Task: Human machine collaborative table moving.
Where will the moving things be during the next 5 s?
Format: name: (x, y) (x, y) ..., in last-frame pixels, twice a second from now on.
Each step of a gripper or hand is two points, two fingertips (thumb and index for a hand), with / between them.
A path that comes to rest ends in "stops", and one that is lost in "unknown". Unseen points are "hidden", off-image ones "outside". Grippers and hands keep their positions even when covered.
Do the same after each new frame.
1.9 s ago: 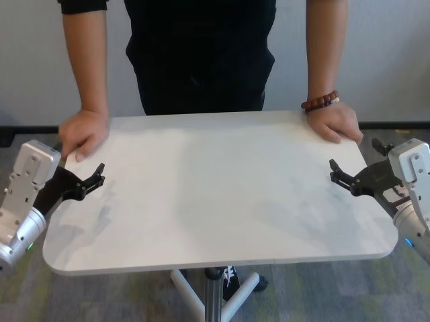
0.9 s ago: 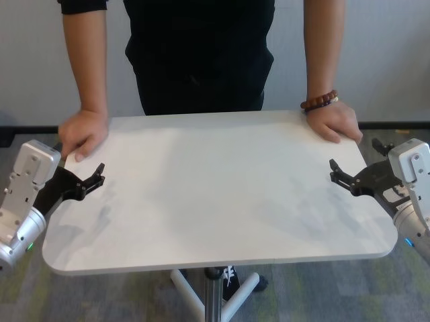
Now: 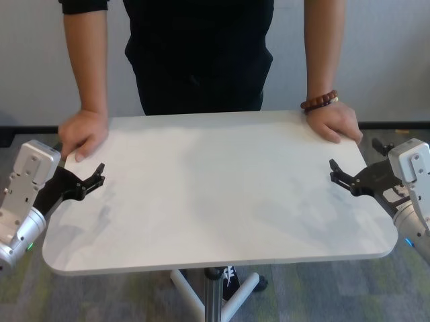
left gripper: (59, 144)/(103, 164) (59, 144)/(103, 164) (59, 144)/(103, 164) (67, 143)/(109, 169) (66, 156)/(107, 189) (54, 189)/(96, 228) (62, 223)/(99, 265) (81, 251)/(110, 296) (99, 263)/(120, 307) (113, 259)/(128, 301) (116, 253)/(128, 291)
right gripper: (374, 140)/(331, 160) (374, 140)/(331, 160) (374, 140)/(331, 160) (365, 144)/(323, 170) (356, 157)/(314, 188) (354, 182)/(311, 215) (361, 208)/(318, 242) (359, 229)/(320, 265) (351, 240)/(315, 277) (349, 242)/(316, 281) (346, 239)/(315, 280)
hand on the left: (78, 160)/(63, 160) (78, 159)/(64, 160) (80, 159)/(64, 159) (80, 158)/(65, 157) (81, 157)/(66, 156) (82, 157)/(66, 157) (83, 157)/(67, 157) (82, 157)/(67, 156) (81, 156)/(66, 156) (84, 140)/(60, 159) outside

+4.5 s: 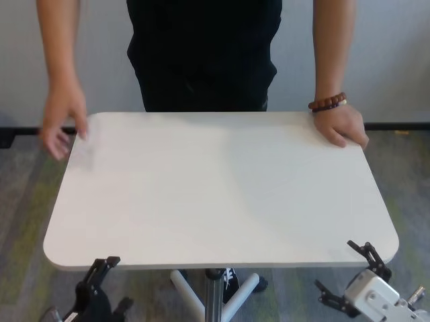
left gripper: (115, 258)/(129, 300) (116, 252)/(128, 290) (115, 246)/(126, 281) (112, 240)/(124, 273) (109, 233)/(121, 266) (106, 225)/(117, 260) stops
right gripper: (349, 241)/(316, 281) (346, 239)/(315, 280) (342, 238)/(312, 279) (339, 238)/(310, 280) (339, 238)/(311, 279) (339, 238)/(311, 279) (340, 238)/(311, 279) (338, 238)/(311, 280) (339, 239)/(316, 283) (342, 241)/(326, 284) (338, 241)/(326, 282)
hand on the left: (84, 138)/(59, 159) outside outside outside outside outside outside (68, 40)/(45, 58) (89, 57)/(73, 74) (101, 105)/(69, 124) (110, 115)/(69, 137)
hand on the right: (345, 146)/(364, 149) (342, 143)/(362, 146) (343, 144)/(363, 147) (345, 146)/(364, 149) (345, 146)/(365, 149) (345, 147)/(365, 150) (345, 147)/(366, 150) (340, 146)/(366, 152) (329, 148)/(367, 154) (326, 147)/(367, 154) (324, 146)/(367, 155)

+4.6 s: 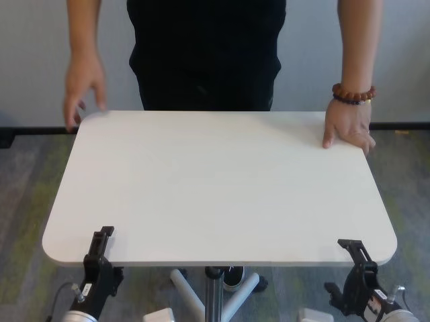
right gripper: (342, 241)/(327, 284) (338, 241)/(325, 282) (333, 241)/(324, 280) (329, 241)/(322, 278) (331, 237)/(324, 273) (332, 234)/(325, 269) (334, 231)/(325, 265) (335, 227)/(326, 261) (335, 225)/(325, 259) stops
hand on the left: (103, 111)/(69, 130) (111, 116)/(69, 138) (118, 121)/(69, 146) (126, 125)/(69, 154) stops

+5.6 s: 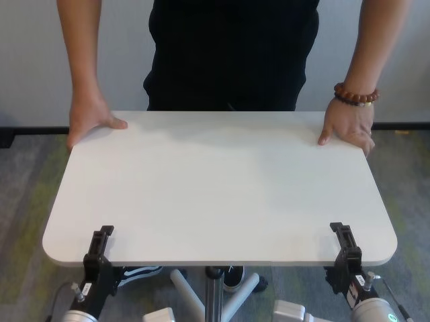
left gripper: (108, 227)/(120, 260) (108, 227)/(120, 260) (108, 227)/(120, 260) (108, 227)/(120, 259) (109, 228)/(118, 253) (111, 233)/(116, 245) stops
right gripper: (335, 223)/(325, 257) (335, 223)/(325, 257) (335, 223)/(325, 257) (335, 224)/(325, 256) (334, 227)/(327, 250) (333, 231)/(329, 243) stops
hand on the left: (126, 125)/(69, 152) (126, 125)/(69, 152) (126, 125)/(69, 152) (126, 125)/(69, 152) (126, 125)/(69, 152) (126, 125)/(69, 152) (126, 125)/(69, 153) (107, 135)/(71, 148) (88, 144)/(73, 144) (81, 146)/(73, 143) (79, 146)/(73, 143)
hand on the right: (320, 144)/(367, 156) (320, 144)/(367, 156) (320, 144)/(367, 156) (320, 144)/(367, 157) (320, 144)/(367, 157) (320, 144)/(366, 156) (321, 144)/(366, 155) (339, 144)/(364, 150) (354, 145)/(364, 146) (355, 149)/(366, 149) (356, 151)/(366, 151)

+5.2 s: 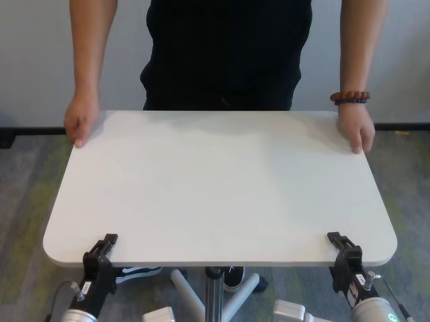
white wheeled table: (220, 199) (220, 199) (218, 199) (219, 196) (221, 187) (228, 171) (234, 155) (236, 141) (239, 137) (237, 140) (234, 144)
left gripper: (112, 235)/(115, 242) (112, 235)/(115, 242) (110, 237)/(113, 244) (111, 233)/(113, 240) (114, 217)/(116, 226) (120, 197)/(123, 206) (128, 176)/(131, 186) (138, 156)/(140, 166) (147, 155)/(149, 163) (148, 156)/(149, 164) (152, 161)/(154, 169)
right gripper: (333, 233)/(330, 241) (333, 233)/(330, 241) (332, 233)/(329, 241) (333, 232)/(330, 240) (334, 225)/(331, 233) (336, 207)/(333, 215) (335, 185)/(332, 194) (333, 168)/(330, 178) (330, 165)/(328, 174) (323, 165)/(320, 174) (318, 168)/(315, 177)
hand on the left: (78, 146)/(73, 143) (78, 147)/(72, 144) (78, 152)/(66, 152) (78, 152)/(66, 151) (79, 139)/(66, 137) (85, 119)/(71, 118) (91, 104)/(77, 102) (99, 85)/(83, 85) (109, 80)/(91, 79) (111, 85)/(93, 85) (109, 91)/(92, 90)
hand on the right: (357, 152)/(367, 152) (359, 157)/(368, 158) (358, 157)/(368, 158) (360, 157)/(369, 158) (366, 153)/(374, 153) (375, 135)/(383, 136) (377, 118)/(385, 119) (376, 105)/(383, 106) (377, 100)/(383, 99) (370, 101)/(376, 101) (364, 105)/(370, 105)

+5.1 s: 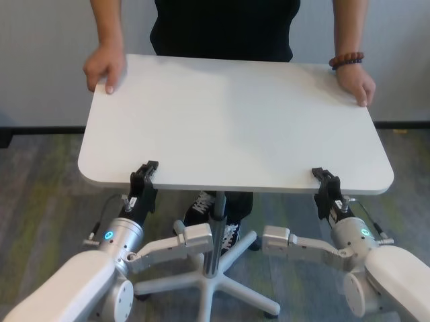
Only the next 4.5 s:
white wheeled table: (233, 145) (235, 148) (233, 151) (231, 153) (231, 153) (231, 154) (231, 154) (232, 153) (234, 152) (236, 151)
left gripper: (153, 162)/(155, 170) (157, 166)/(158, 174) (156, 170)/(158, 178) (155, 171)/(157, 179) (155, 172)/(157, 180) (155, 172)/(157, 180) (155, 171)/(157, 180) (155, 168)/(157, 182) (154, 160)/(159, 189) (151, 153)/(159, 190)
right gripper: (316, 169)/(314, 178) (317, 170)/(315, 179) (314, 174)/(312, 182) (312, 176)/(310, 184) (312, 176)/(310, 184) (312, 176)/(310, 184) (313, 176)/(310, 185) (313, 176)/(310, 190) (312, 176)/(308, 201) (312, 172)/(307, 206)
hand on the left: (109, 93)/(92, 91) (110, 99)/(94, 97) (108, 102)/(93, 101) (107, 103)/(92, 102) stops
hand on the right: (363, 105)/(369, 105) (363, 107)/(369, 107) (360, 111)/(366, 111) (359, 113)/(365, 113) (361, 111)/(366, 114) (363, 111)/(368, 114) (364, 112)/(371, 113) (365, 111)/(371, 112) (366, 107)/(373, 109) (367, 105)/(374, 106)

